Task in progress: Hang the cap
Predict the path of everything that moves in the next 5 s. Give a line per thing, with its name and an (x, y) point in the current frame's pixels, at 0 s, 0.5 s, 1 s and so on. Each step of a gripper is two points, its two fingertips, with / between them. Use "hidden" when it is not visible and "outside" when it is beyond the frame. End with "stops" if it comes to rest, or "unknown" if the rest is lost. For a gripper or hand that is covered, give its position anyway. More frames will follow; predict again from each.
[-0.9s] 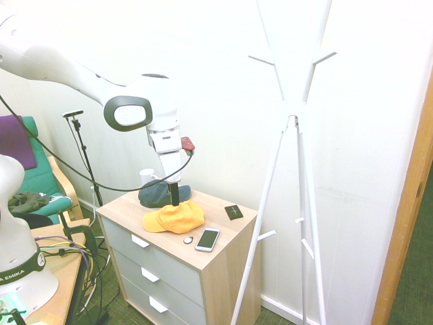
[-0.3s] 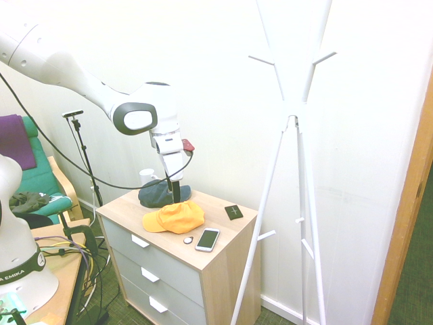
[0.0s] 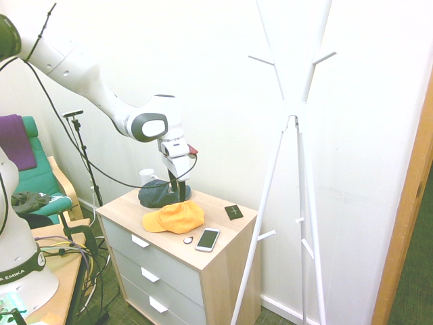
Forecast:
yellow cap: (175, 218) (175, 218) (175, 218) (175, 218) (175, 219) (183, 211) (193, 200) (210, 172) (219, 120) (225, 78) (233, 58)
gripper: (183, 197)/(176, 188) (189, 203)/(180, 195) (190, 207)/(181, 200) (189, 207)/(182, 201) (188, 206)/(183, 202) (187, 204)/(186, 203) (189, 184)/(187, 185) (208, 149)/(207, 151) (212, 100)/(211, 103) (213, 42)/(212, 46) (222, 26)/(222, 30)

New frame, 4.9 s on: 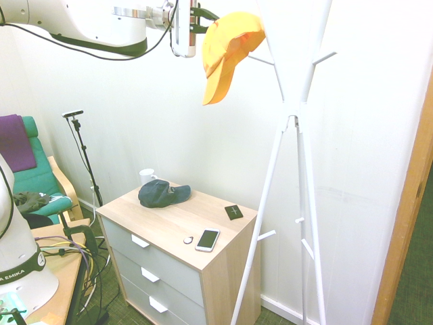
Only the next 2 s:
yellow cap: (229, 51) (249, 84) (247, 91) (248, 97) (250, 102)
gripper: (217, 23)/(217, 28) (234, 61)/(233, 65) (234, 68)/(233, 72) (236, 62)/(233, 79) (238, 58)/(233, 86)

